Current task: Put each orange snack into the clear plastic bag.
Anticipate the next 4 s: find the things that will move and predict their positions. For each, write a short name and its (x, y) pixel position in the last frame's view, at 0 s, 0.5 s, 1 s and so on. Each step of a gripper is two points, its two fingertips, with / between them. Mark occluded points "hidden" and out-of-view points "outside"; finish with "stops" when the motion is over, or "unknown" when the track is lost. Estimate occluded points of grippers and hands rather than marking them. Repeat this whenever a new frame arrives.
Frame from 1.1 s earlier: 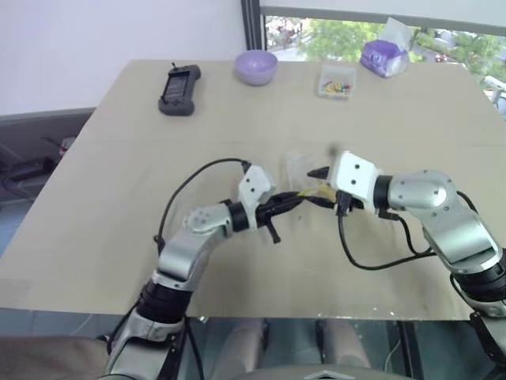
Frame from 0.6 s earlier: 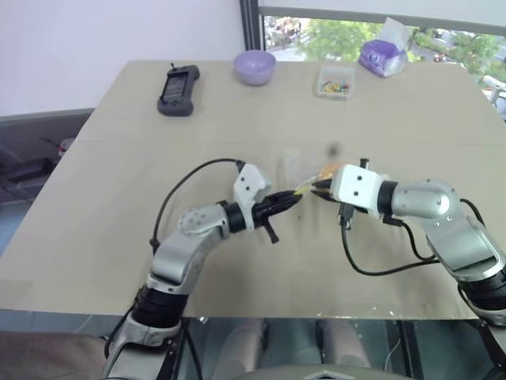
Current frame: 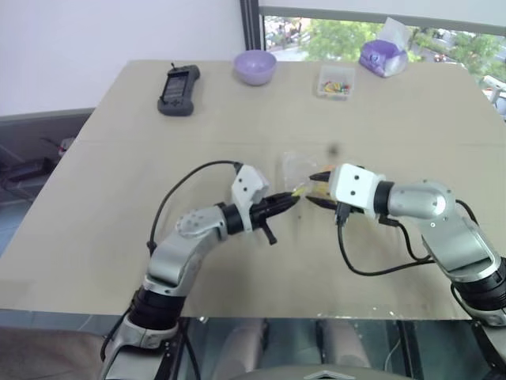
clear plastic bag with yellow zip: (324, 176) (324, 176) (323, 175) (323, 173) (323, 172) (321, 170) (320, 168) (310, 123) (304, 97)
round orange snack: (337, 182) (337, 182) (337, 181) (337, 180) (337, 179) (337, 177) (335, 175) (324, 136) (316, 113)
left gripper: (297, 193)/(300, 197) (296, 196)/(300, 199) (299, 195)/(302, 199) (295, 186)/(298, 190) (290, 178)/(293, 182) (282, 172)/(286, 176) (277, 169)/(280, 172) (260, 95)/(264, 98) (250, 55)/(254, 59)
right gripper: (308, 177)/(305, 197) (304, 178)/(302, 197) (305, 180)/(304, 193) (311, 182)/(311, 192) (318, 184)/(317, 191) (339, 186)/(339, 190) (361, 186)/(360, 190) (370, 118)/(367, 123) (370, 79)/(367, 85)

